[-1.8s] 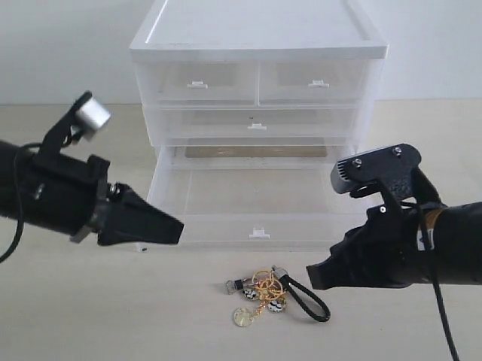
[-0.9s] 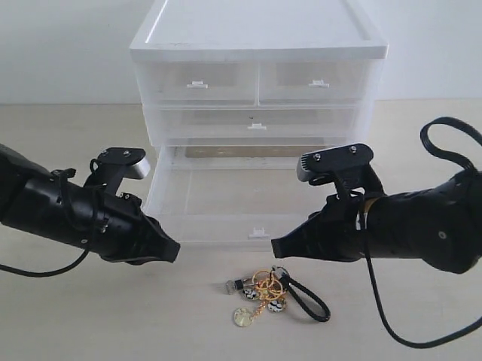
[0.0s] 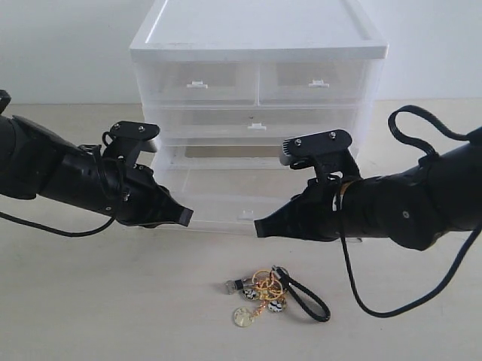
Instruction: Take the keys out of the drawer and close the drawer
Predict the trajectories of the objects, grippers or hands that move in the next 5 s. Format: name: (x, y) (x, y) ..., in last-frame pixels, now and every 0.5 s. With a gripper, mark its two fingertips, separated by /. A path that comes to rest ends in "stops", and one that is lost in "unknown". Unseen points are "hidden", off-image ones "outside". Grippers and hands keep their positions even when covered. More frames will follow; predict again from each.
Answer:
wide clear plastic drawer: (251, 190) (257, 183) (255, 179) (255, 179) (255, 178) (255, 173) (255, 167) (255, 163) stops
robot's left gripper: (180, 216)/(182, 216) (182, 199)/(184, 199) (184, 185)/(187, 186) (195, 207)/(197, 208) (191, 205)/(193, 206) (193, 195)/(195, 196) (198, 174)/(200, 175) (199, 166)/(201, 166) (197, 164)/(199, 165) (193, 168)/(195, 169) (182, 167)/(184, 168)
robot's right gripper: (287, 218)/(287, 218) (308, 199)/(308, 199) (301, 179)/(301, 179) (308, 193)/(308, 193) (294, 202)/(294, 202) (293, 190)/(293, 190) (307, 173)/(307, 173) (299, 169)/(299, 169) (297, 165)/(297, 165) (297, 165)/(297, 165) (303, 174)/(303, 174)

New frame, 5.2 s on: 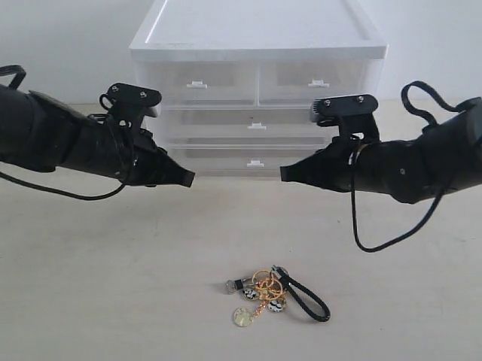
robot's left gripper: (173, 171)/(175, 172) (165, 177)/(168, 178) (108, 246)/(111, 249) (75, 301)/(77, 305) (62, 308)/(63, 313) outside outside outside outside outside outside
robot's right gripper: (311, 169)/(311, 169) (335, 174)/(336, 174) (343, 198)/(344, 198) (351, 247)/(351, 247) stops

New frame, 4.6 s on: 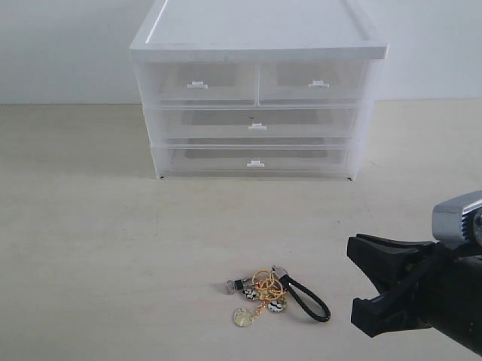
robot's right gripper: (351, 246)/(351, 246) (351, 245)/(351, 245) (351, 245)/(351, 245) (351, 245)/(351, 245) (351, 244)/(351, 244) (352, 243)/(352, 243) (469, 225)/(469, 225) outside outside outside outside

